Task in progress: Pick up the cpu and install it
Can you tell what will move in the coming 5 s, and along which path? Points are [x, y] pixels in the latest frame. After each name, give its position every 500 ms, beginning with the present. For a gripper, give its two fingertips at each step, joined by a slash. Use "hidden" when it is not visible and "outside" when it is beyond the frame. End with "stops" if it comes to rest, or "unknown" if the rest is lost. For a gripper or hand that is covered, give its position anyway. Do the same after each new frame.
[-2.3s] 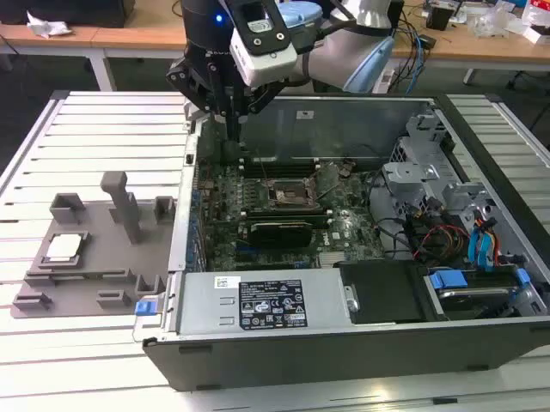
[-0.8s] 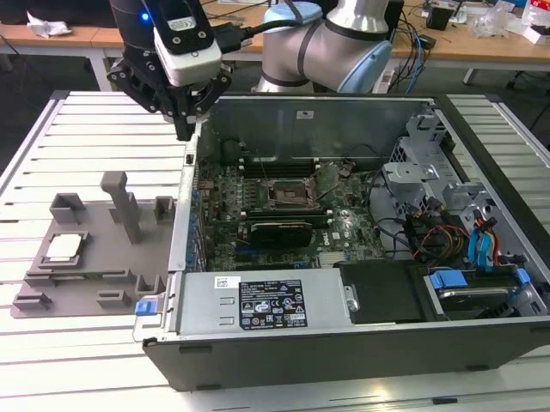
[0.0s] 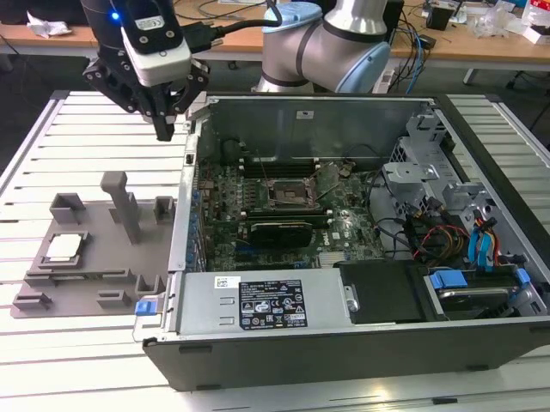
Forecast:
gripper: [166, 143]/[165, 143] [155, 143]/[155, 143] [142, 143]/[141, 143] [130, 143]/[129, 143] [116, 143]/[116, 143] [103, 143]/[103, 143] [93, 143]/[92, 143] [85, 143]/[85, 143] [78, 143]/[78, 143] [71, 143]/[71, 143] [60, 144]/[60, 143]

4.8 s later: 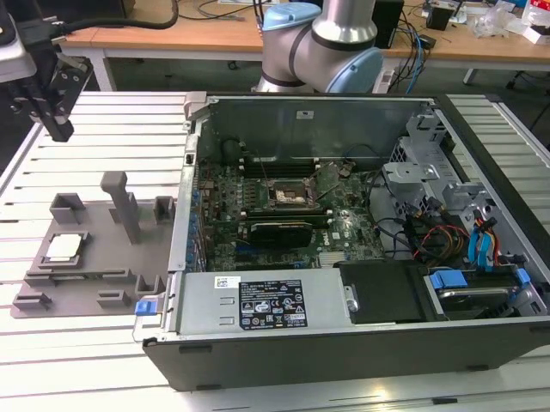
gripper: [65, 143]/[64, 143] [52, 144]/[51, 143] [34, 144]/[34, 144] [27, 144]/[26, 144] [22, 144]/[22, 144] [8, 144]/[8, 144] [1, 145]/[1, 145] outside stops

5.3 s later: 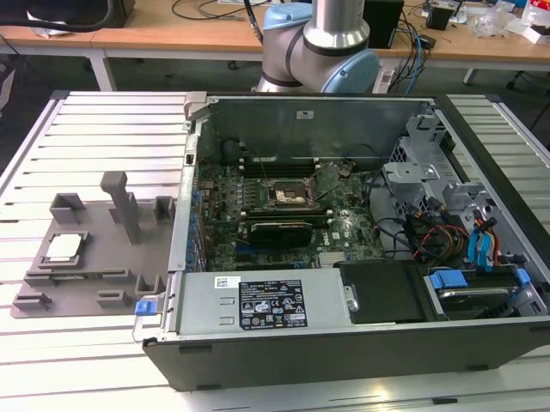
gripper: [0, 145]/outside [17, 143]/outside [18, 144]/outside [17, 147]/outside [17, 147]/outside [19, 149]/outside [20, 151]/outside [21, 153]/outside [23, 155]/outside stops

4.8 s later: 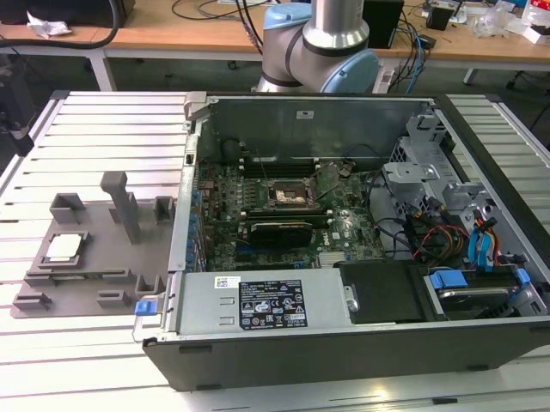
gripper: [25, 158]/outside [25, 159]/outside [27, 161]/outside [28, 163]/outside [29, 165]/outside [30, 166]/outside [31, 168]/outside [33, 170]/outside [34, 172]/outside stops

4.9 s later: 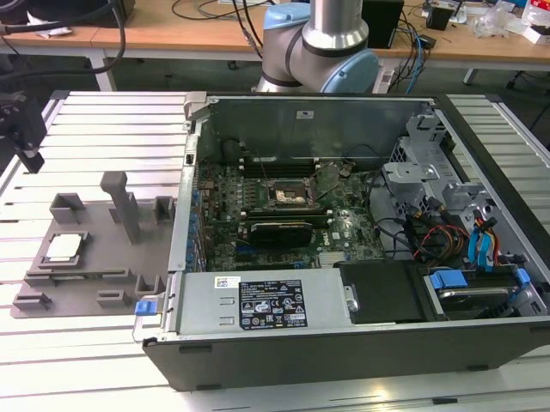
gripper: [36, 175]/outside [36, 176]/outside [38, 178]/outside [39, 180]/outside [40, 181]/outside [41, 183]/outside [43, 185]/outside [44, 187]/[0, 187] [45, 188]/[1, 188] stops

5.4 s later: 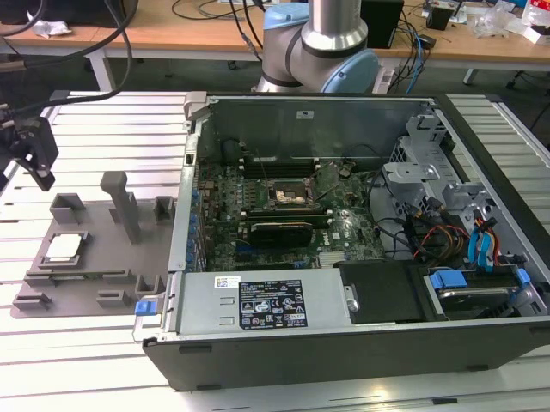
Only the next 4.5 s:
gripper: [47, 192]/[4, 191] [48, 193]/[5, 192] [48, 194]/[6, 193] [49, 206]/[6, 206] [49, 207]/[6, 207] [50, 208]/[7, 209] [50, 209]/[8, 209] [51, 210]/[9, 210] stops

